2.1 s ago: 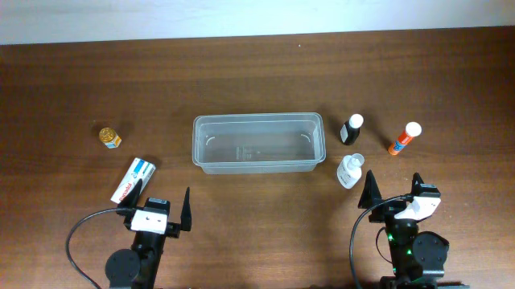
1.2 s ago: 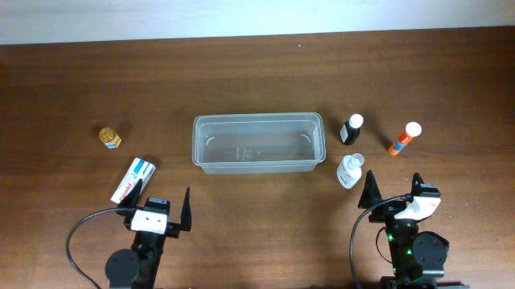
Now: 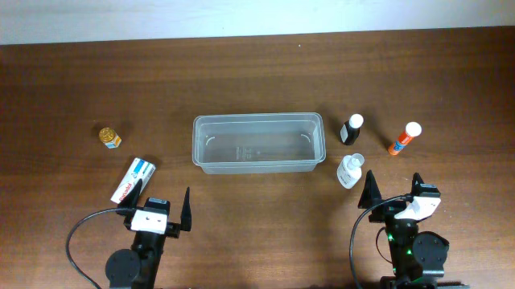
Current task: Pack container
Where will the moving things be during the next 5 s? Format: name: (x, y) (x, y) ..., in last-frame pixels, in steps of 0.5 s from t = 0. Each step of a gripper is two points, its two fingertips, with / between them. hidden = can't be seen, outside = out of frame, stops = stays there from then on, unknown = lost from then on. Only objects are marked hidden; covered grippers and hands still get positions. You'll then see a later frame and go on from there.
white plastic bottle: (350, 171) (350, 171) (350, 171) (350, 171) (350, 171) (350, 171) (350, 171) (350, 171) (350, 171) (353, 170) (350, 152)
robot's right gripper: (370, 172)/(410, 175) (367, 173)/(408, 173) (377, 163)/(422, 163) (376, 152)/(422, 155) (358, 155)/(395, 154) (335, 157)/(373, 147) (335, 155)/(374, 146) (331, 170)/(368, 161) (341, 171)/(355, 167) (346, 174)/(355, 172) (350, 146)/(360, 145)

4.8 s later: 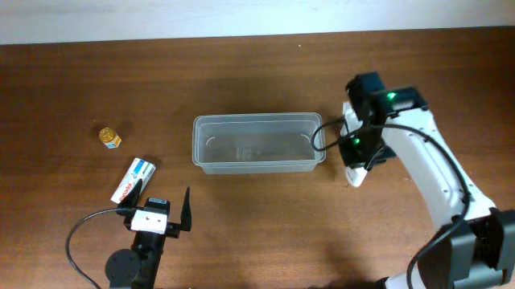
white plastic bottle: (357, 169) (342, 133) (315, 129) (300, 136) (302, 153) (305, 161) stops
robot's right gripper: (351, 164)/(360, 162) (339, 126)/(349, 125) (299, 119)/(308, 117) (292, 128)/(302, 127) (291, 128)/(301, 127) (291, 131)/(301, 131) (301, 149)/(323, 148) (305, 153)/(330, 156) (300, 159)/(324, 164) (302, 167)/(326, 173) (300, 166)/(314, 169)

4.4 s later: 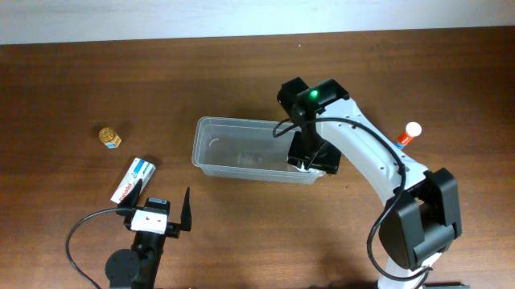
white plastic bottle: (305, 161) (305, 161) (305, 160) (305, 158) (308, 150) (310, 147) stops
robot's right gripper: (302, 167)/(326, 173) (301, 166)/(316, 170) (299, 163)/(309, 166) (299, 162)/(308, 164) (309, 144)/(317, 146) (305, 132)/(315, 134) (304, 125)/(314, 127) (305, 126)/(316, 127) (309, 131)/(317, 130) stops

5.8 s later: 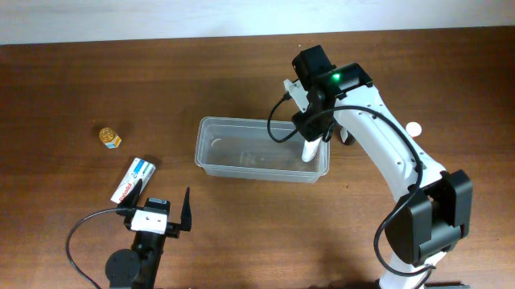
dark bottle with white cap: (351, 130) (351, 130) (351, 130) (351, 130) (351, 130) (351, 130) (351, 130) (351, 130) (353, 131) (356, 127) (348, 102)
robot's right gripper: (311, 129)/(315, 127) (308, 131)/(316, 125) (302, 130)/(319, 115) (299, 119)/(329, 99) (336, 94)/(377, 92) (343, 106)/(382, 107) (341, 118)/(372, 118) (342, 126)/(367, 126) (350, 126)/(357, 126) (352, 126)/(360, 125) (353, 88)/(362, 87)

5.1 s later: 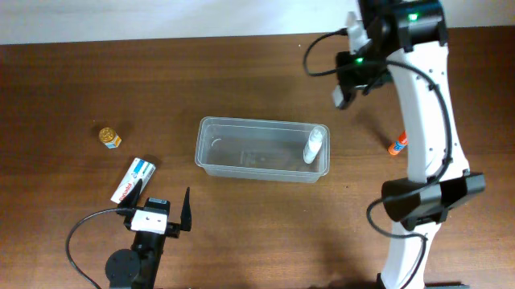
dark bottle with white cap: (345, 94) (313, 108) (301, 122) (296, 134) (296, 140) (297, 146) stops
robot's right gripper: (340, 86)/(350, 85) (306, 94)/(316, 93) (295, 115)/(304, 114) (288, 126)/(297, 125) (287, 133)/(296, 132) (285, 135)/(299, 134) (283, 134)/(303, 132) (287, 120)/(317, 117) (309, 137)/(346, 133) (330, 205)/(366, 204) (309, 217)/(342, 216)

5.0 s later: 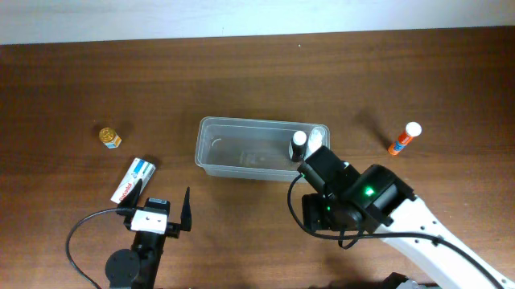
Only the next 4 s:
robot's right gripper: (309, 217)/(342, 216) (299, 209)/(321, 209) (302, 197)/(313, 197) (309, 178)/(320, 179) (308, 180)/(321, 180) (332, 158)/(357, 161) (400, 130)/(438, 141) (392, 128)/(428, 136) (388, 130)/(423, 138)

